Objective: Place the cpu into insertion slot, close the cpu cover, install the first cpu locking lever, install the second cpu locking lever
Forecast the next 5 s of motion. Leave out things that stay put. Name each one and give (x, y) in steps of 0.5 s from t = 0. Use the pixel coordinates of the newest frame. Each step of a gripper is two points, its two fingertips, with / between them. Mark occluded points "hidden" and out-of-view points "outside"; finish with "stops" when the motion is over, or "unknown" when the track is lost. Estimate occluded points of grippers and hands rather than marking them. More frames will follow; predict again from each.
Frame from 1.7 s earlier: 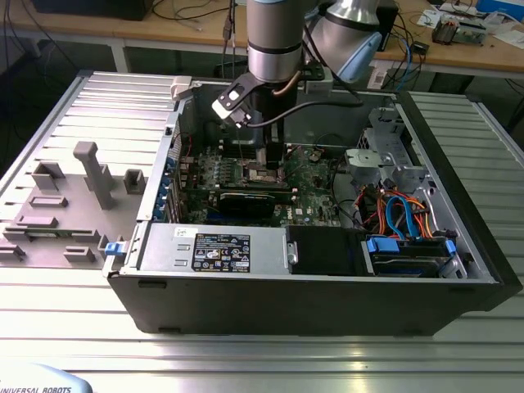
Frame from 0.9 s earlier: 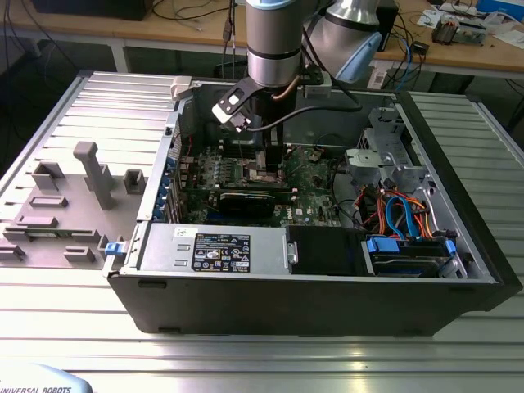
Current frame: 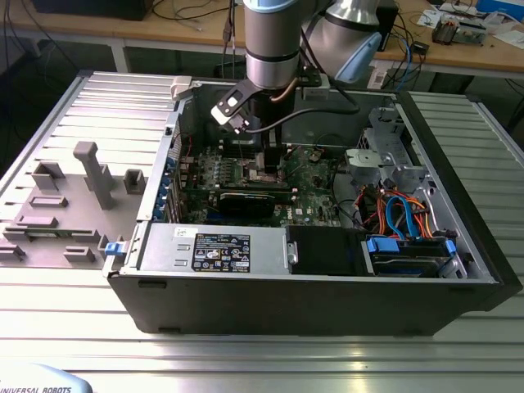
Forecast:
silver square CPU: (269, 162) (268, 163) (267, 164) (265, 166) (264, 167) stops
gripper: (270, 172)/(269, 156) (269, 173)/(268, 157) (267, 175)/(267, 159) (264, 178)/(263, 162) (263, 181)/(263, 165) stops

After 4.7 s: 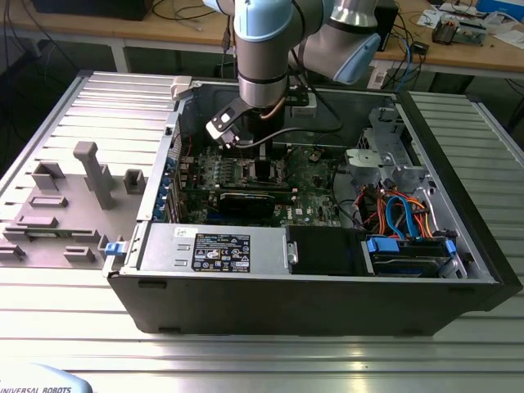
gripper: (263, 183)/(263, 167) (263, 183)/(263, 168) (263, 183)/(263, 168) (263, 184)/(263, 166) (263, 183)/(263, 165) (262, 183)/(263, 165) (262, 183)/(263, 165) (262, 182)/(262, 163) (262, 179)/(262, 161) (262, 175)/(262, 162) (262, 169)/(262, 168)

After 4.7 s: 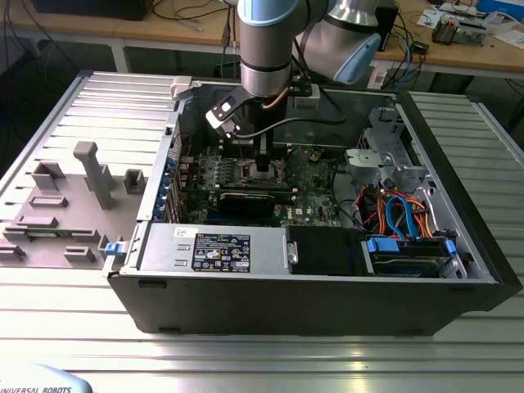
gripper: (262, 173)/(262, 164) (262, 168)/(262, 168) (262, 168)/(262, 168) (262, 168)/(262, 168) (262, 168)/(262, 167) (262, 165)/(262, 165) (263, 163)/(263, 162) stops

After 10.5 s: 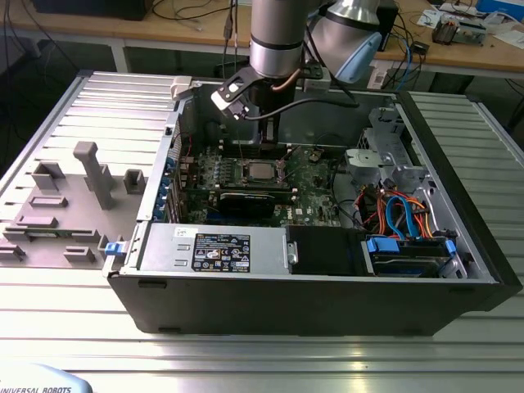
gripper: (265, 156)/(265, 156) (265, 153)/(265, 152) (266, 150)/(266, 149) (266, 146)/(266, 146) (266, 144)/(266, 144) (266, 143)/(266, 143) (266, 143)/(266, 143) (267, 143)/(267, 143) (270, 144)/(270, 143) (275, 144)/(275, 144) (278, 144)/(278, 144)

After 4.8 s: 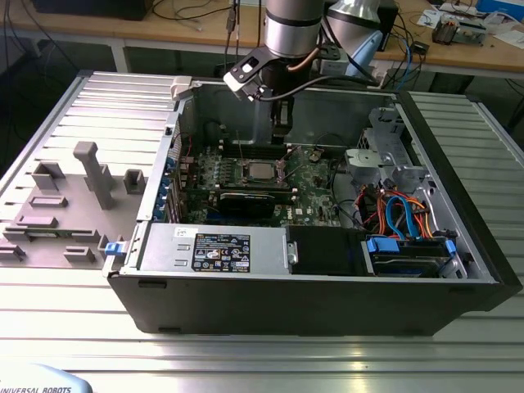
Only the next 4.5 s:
gripper: (277, 144)/(277, 144) (279, 144)/(279, 144) (279, 144)/(279, 144) (280, 144)/(280, 144) (280, 144)/(280, 144) (280, 144)/(280, 144) (283, 144)/(283, 144) (287, 144)/(287, 144) stops

